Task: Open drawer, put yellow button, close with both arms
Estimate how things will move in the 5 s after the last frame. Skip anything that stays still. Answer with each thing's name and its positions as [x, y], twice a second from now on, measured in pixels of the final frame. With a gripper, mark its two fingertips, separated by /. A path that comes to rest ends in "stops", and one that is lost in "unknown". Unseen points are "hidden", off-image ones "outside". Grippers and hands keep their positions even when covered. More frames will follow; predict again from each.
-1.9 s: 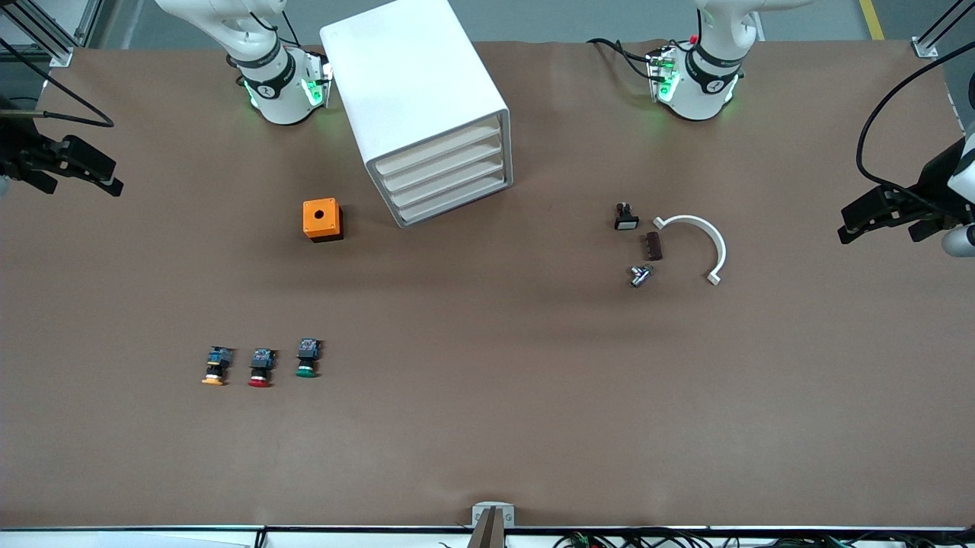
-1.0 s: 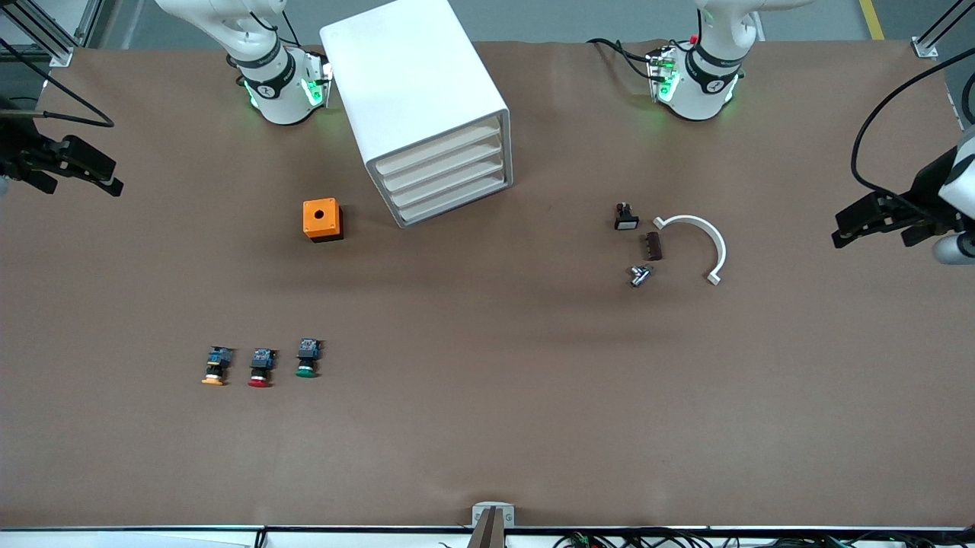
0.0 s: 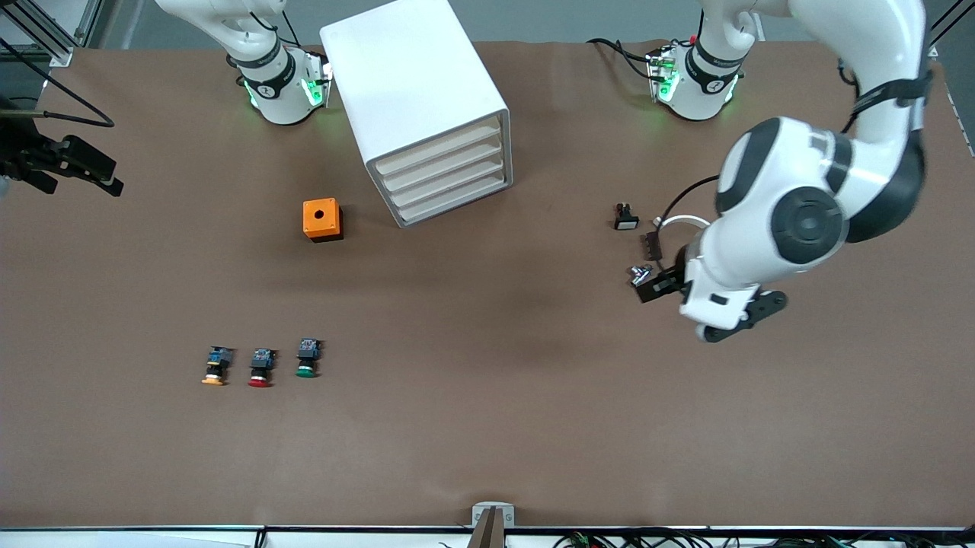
yellow push button: [216, 365] [216, 365] [216, 365] [216, 365] [216, 365] [216, 365] [216, 365] [216, 365] [217, 365] [217, 360] [220, 330]
robot's left gripper: [646, 291]/[692, 268] [568, 302]/[599, 265] [523, 312]/[531, 264] [489, 248]/[493, 204] [468, 201]/[471, 164] [468, 177]/[469, 154] [469, 158]/[469, 140] [463, 144]/[462, 127] [457, 134]/[457, 124] [454, 125]/[454, 122] [458, 132]/[458, 130]
robot's right gripper: [57, 188]/[118, 191] [57, 189]/[119, 190] [57, 189]/[119, 190] [55, 192]/[117, 193] [107, 251]/[161, 251] [154, 320]/[200, 322] [189, 341]/[228, 346] [201, 351]/[239, 356] [213, 357]/[235, 361] [217, 354]/[231, 357] [220, 317]/[234, 324]

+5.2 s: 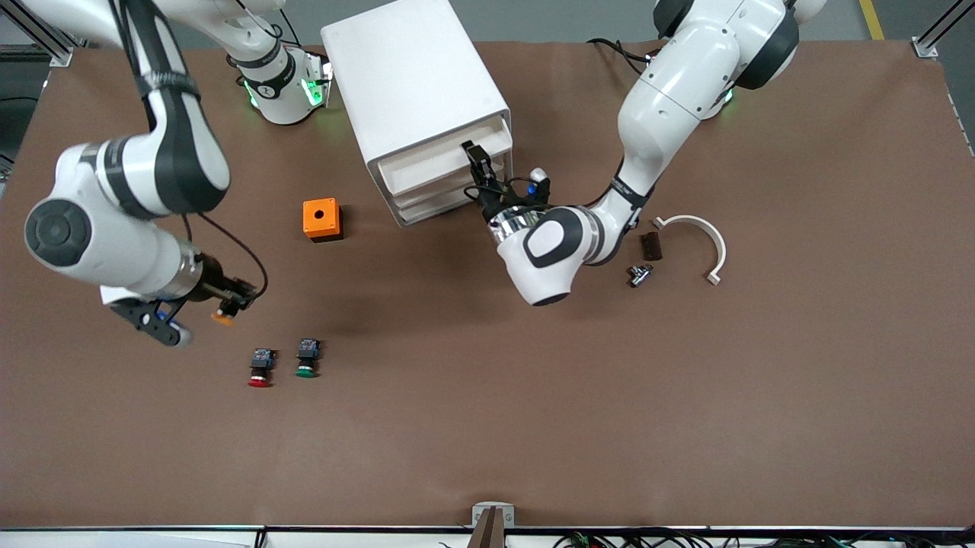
yellow push button: [230, 306] [308, 238] [396, 194] [454, 178] [479, 181] [483, 180] [483, 178] [483, 178] [483, 178] hidden hidden
white cabinet drawer: [425, 110] [442, 146] [452, 167] stops
robot's left gripper: [465, 143]/[465, 141] [490, 181]/[490, 179] [504, 199]/[504, 196] [509, 214]/[510, 199] [502, 235]/[517, 201] [518, 263]/[545, 223] [537, 299]/[566, 262] [543, 320]/[577, 288] [510, 304]/[551, 279] [487, 289]/[529, 267] [465, 267]/[508, 249]
robot's right gripper: [238, 288]/[252, 297] [319, 224]/[332, 236] [408, 184]/[418, 196] [467, 167]/[476, 180] [488, 170]/[498, 185] [452, 171]/[484, 202] [302, 227]/[352, 246] [154, 250]/[209, 253] [74, 238]/[131, 242] [73, 239]/[131, 242] [61, 234]/[120, 237]

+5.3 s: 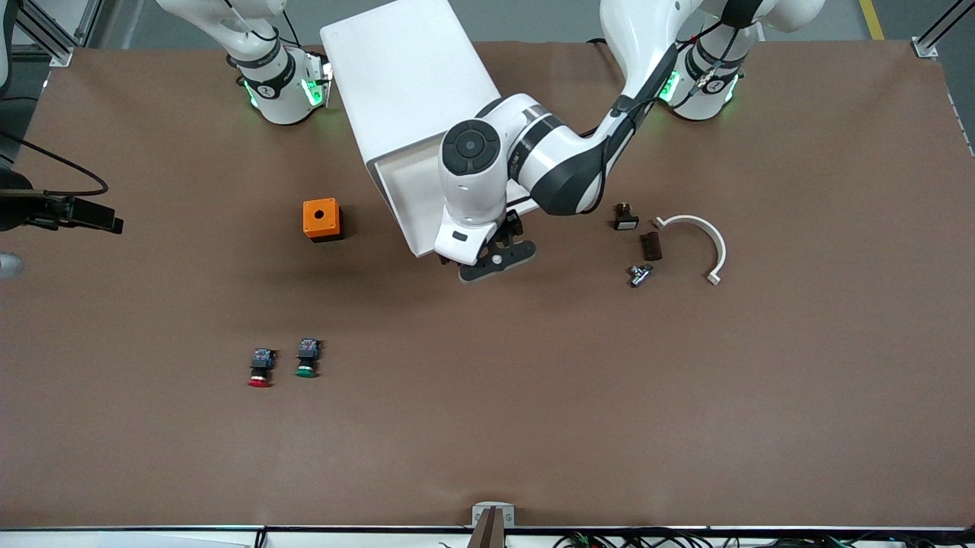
white cabinet drawer: [451, 167] [446, 161] [434, 137] [422, 110] [414, 94] [412, 88] stops
robot's left gripper: [459, 260]/[501, 243] [445, 246]/[488, 231] [431, 223]/[471, 206] [420, 202]/[459, 184] [413, 186]/[451, 168] [410, 181]/[447, 160] [409, 178]/[445, 156] [409, 188]/[445, 164] [449, 201]/[492, 178] [626, 153]/[680, 140] [859, 159]/[907, 156]
robot's right gripper: [60, 223]/[119, 227] [73, 221]/[131, 222] [90, 219]/[149, 217] [78, 217]/[138, 215] [66, 203]/[126, 203] [64, 195]/[123, 196] [61, 196]/[121, 197] [62, 196]/[123, 197] [66, 197]/[127, 197] stops

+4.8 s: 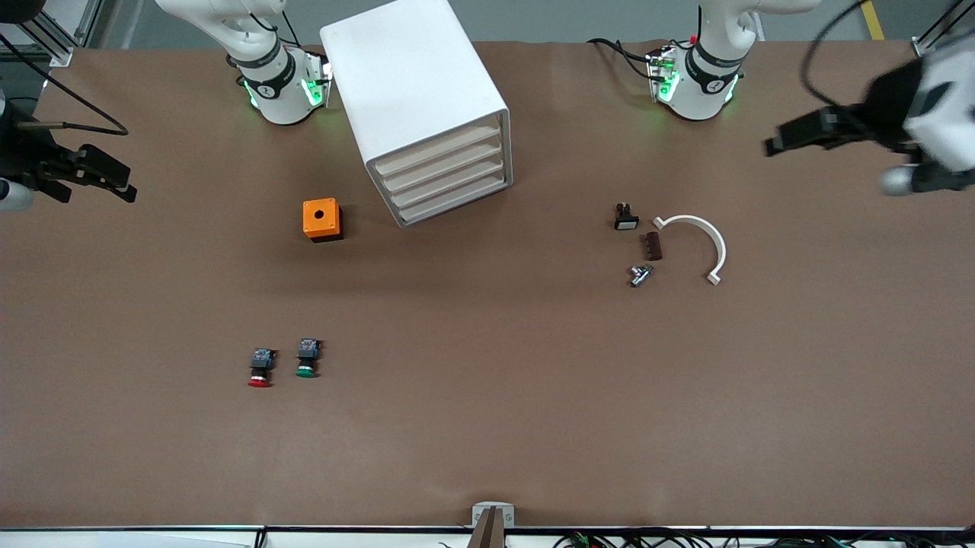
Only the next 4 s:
robot's left gripper: [773, 151]/[826, 145] [878, 180]/[926, 174] [838, 215]/[886, 208] [833, 214]/[884, 208] [846, 215]/[898, 209] [834, 211]/[893, 206] [851, 212]/[911, 206] [850, 235]/[911, 229] [852, 238]/[914, 231]

